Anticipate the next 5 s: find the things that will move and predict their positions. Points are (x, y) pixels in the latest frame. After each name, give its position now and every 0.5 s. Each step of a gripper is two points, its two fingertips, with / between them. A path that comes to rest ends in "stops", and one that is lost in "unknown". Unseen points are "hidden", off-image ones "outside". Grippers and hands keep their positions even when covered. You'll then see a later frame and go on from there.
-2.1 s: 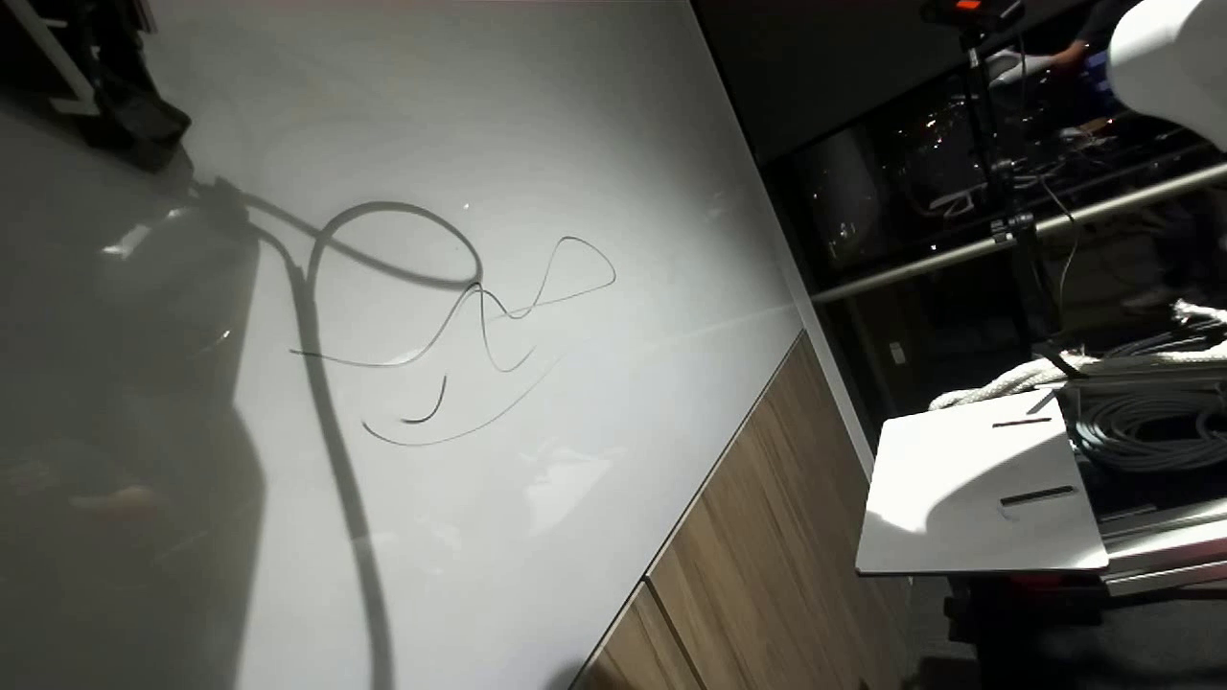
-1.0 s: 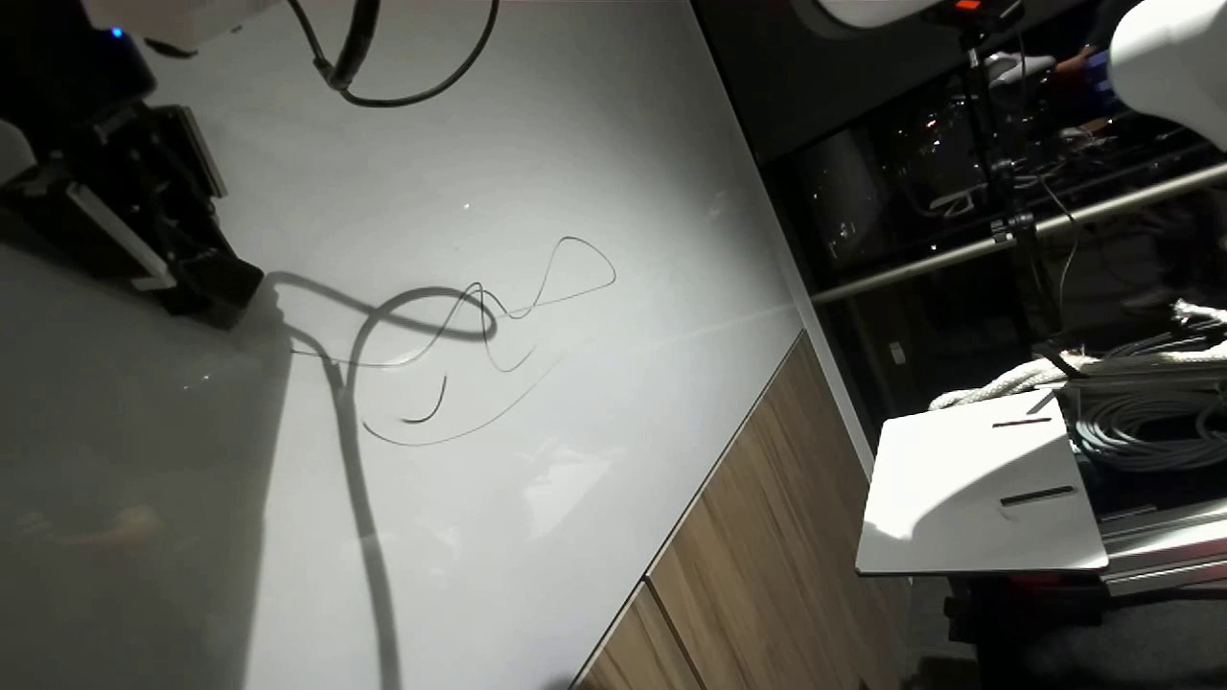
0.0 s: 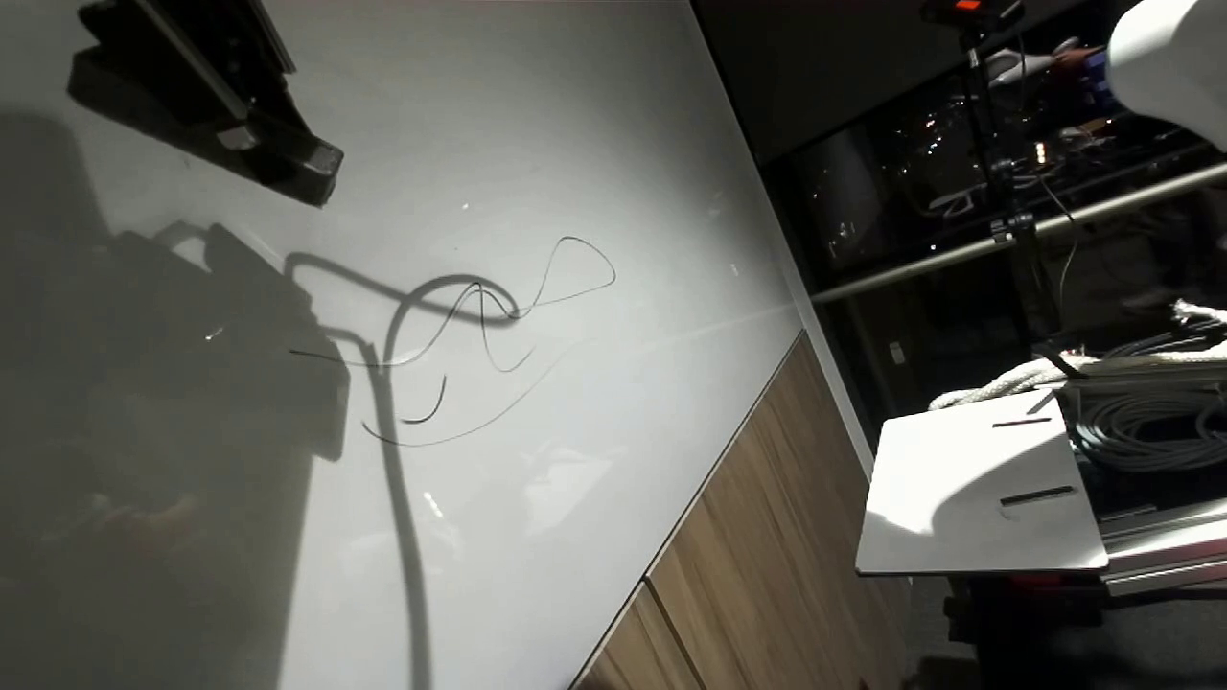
black whiteboard eraser: (203, 126) (313, 91) (353, 88) (375, 103) (427, 136) (460, 173) (485, 208) (526, 221) (567, 217) (587, 227) (602, 234)
gripper: (306, 151)/(287, 179) (425, 113)/(414, 125) (458, 117)/(441, 119) (466, 120)/(447, 121) (528, 143)/(508, 146) (552, 179)/(534, 189) (565, 222)/(553, 242) (579, 227)/(577, 259) (604, 229)/(601, 260) (607, 245)/(599, 268) (625, 257)/(616, 277)

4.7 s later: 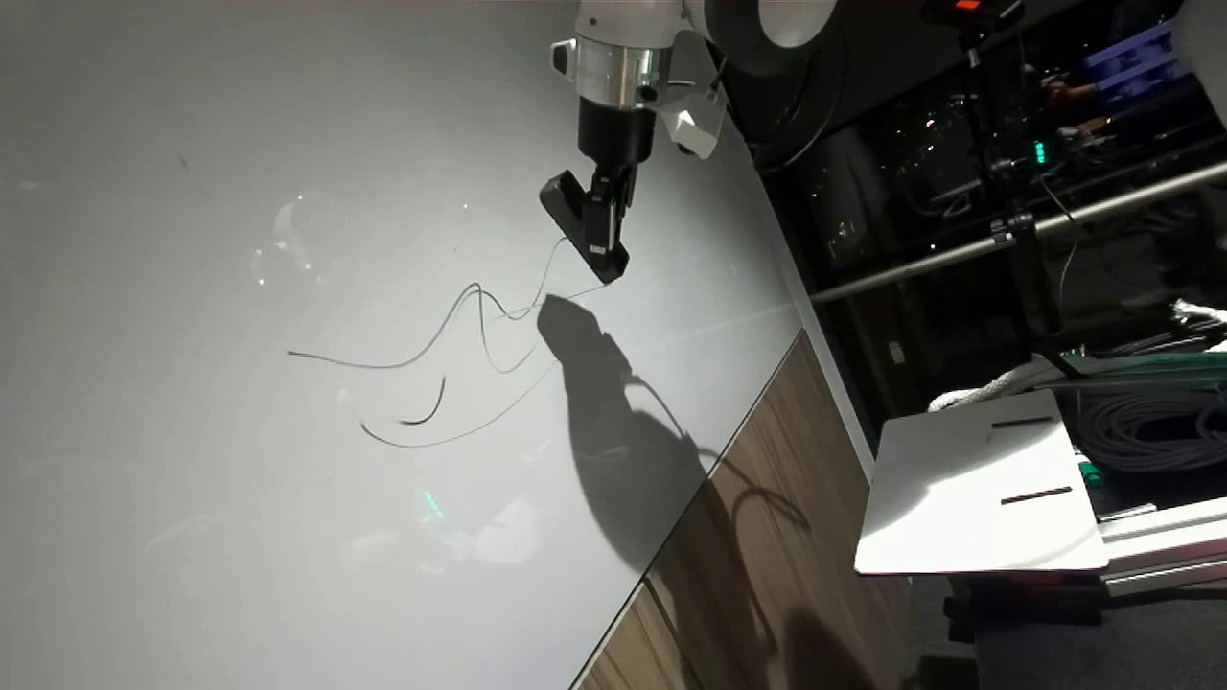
black whiteboard eraser: (585, 228) (617, 239) (617, 237) (594, 235) (592, 242) (575, 263) (558, 283) (523, 312) (452, 355) (361, 404) (300, 417)
gripper: (607, 246)/(598, 268) (637, 257)/(629, 276) (639, 254)/(630, 271) (610, 250)/(600, 266) (612, 255)/(602, 272) (608, 273)/(599, 291) (596, 298)/(586, 316) (551, 321)/(539, 342) (490, 374)/(475, 400) (411, 436)/(389, 471) (351, 437)/(324, 477)

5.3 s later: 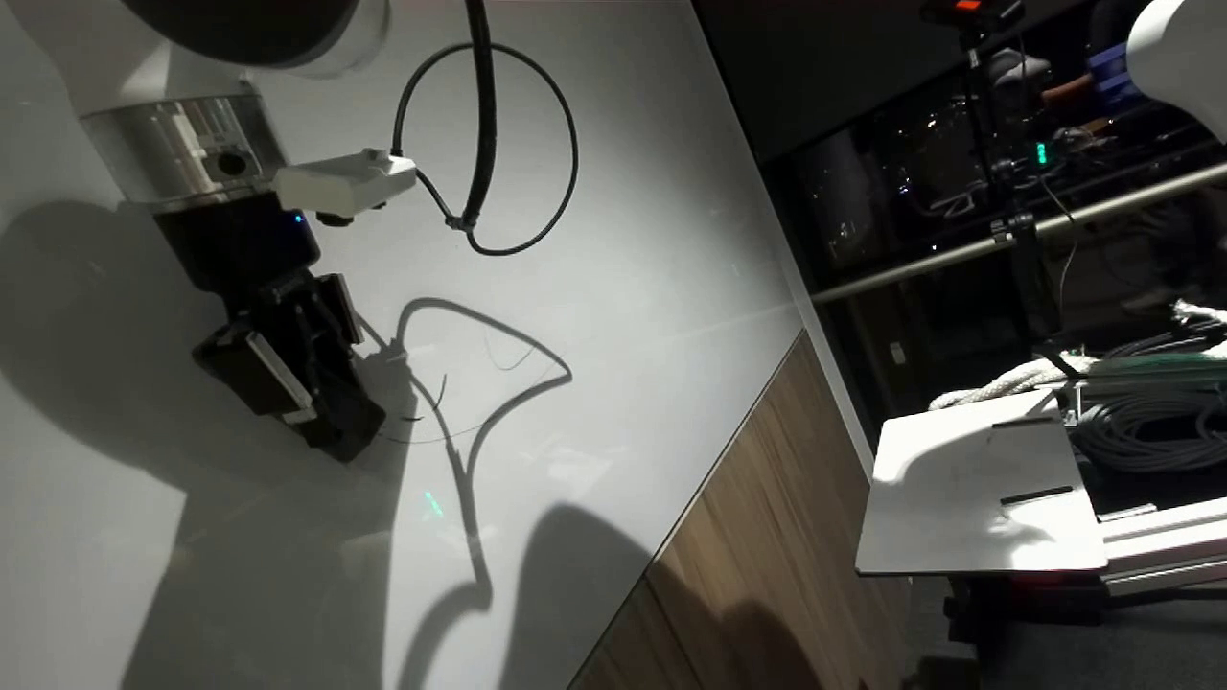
black whiteboard eraser: (288, 391) (389, 363) (474, 334) (532, 300) (591, 266) (586, 278) (541, 308) (497, 350) (434, 393) (364, 417) (318, 438)
gripper: (356, 405)/(333, 441) (421, 373)/(405, 403) (534, 348)/(524, 373) (612, 317)/(604, 338) (611, 277)/(598, 299) (609, 287)/(595, 310) (564, 316)/(549, 343) (529, 357)/(512, 389) (493, 406)/(473, 446) (405, 429)/(374, 477) (372, 437)/(339, 487)

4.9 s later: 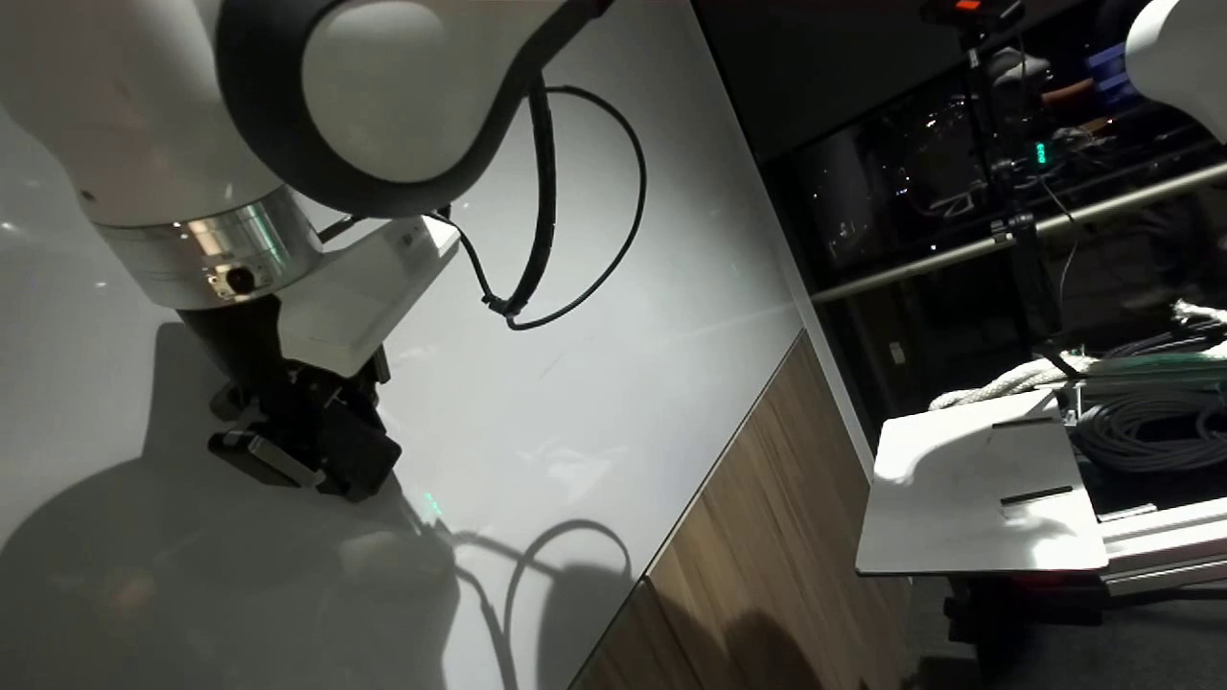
black whiteboard eraser: (303, 437) (416, 437) (538, 376) (619, 385) (694, 406) (806, 411) (924, 414) (925, 425) (914, 441) (921, 463) (914, 466)
gripper: (371, 436)/(338, 487) (460, 441)/(439, 486) (569, 381)/(559, 415) (635, 326)/(627, 353) (707, 395)/(703, 427) (858, 420)/(864, 450) (956, 409)/(964, 435) (955, 419)/(963, 445) (941, 433)/(951, 458) (947, 456)/(957, 482) (943, 457)/(952, 483)

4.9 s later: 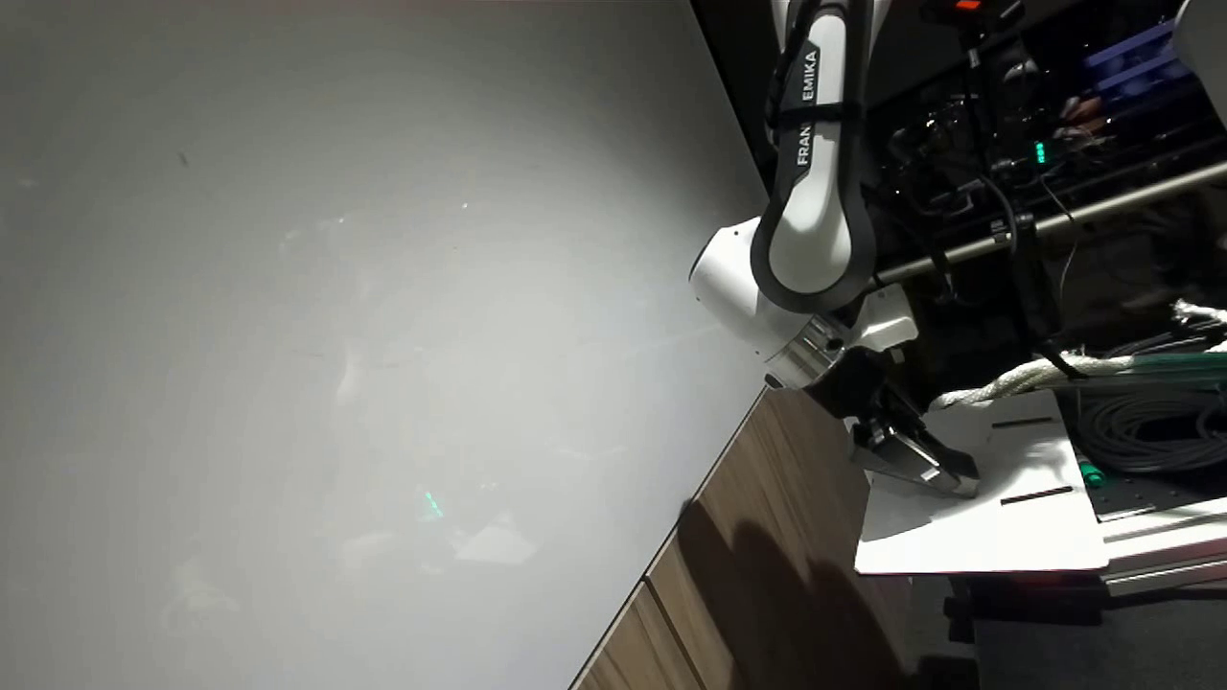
black whiteboard eraser: (914, 468) (911, 460) (895, 468) stops
gripper: (943, 457)/(952, 483) (940, 452)/(948, 478) (930, 443)/(936, 470) (934, 437)/(944, 478) (935, 435)/(950, 477) (926, 397)/(955, 440) (880, 358)/(907, 399) (825, 316)/(835, 355) stops

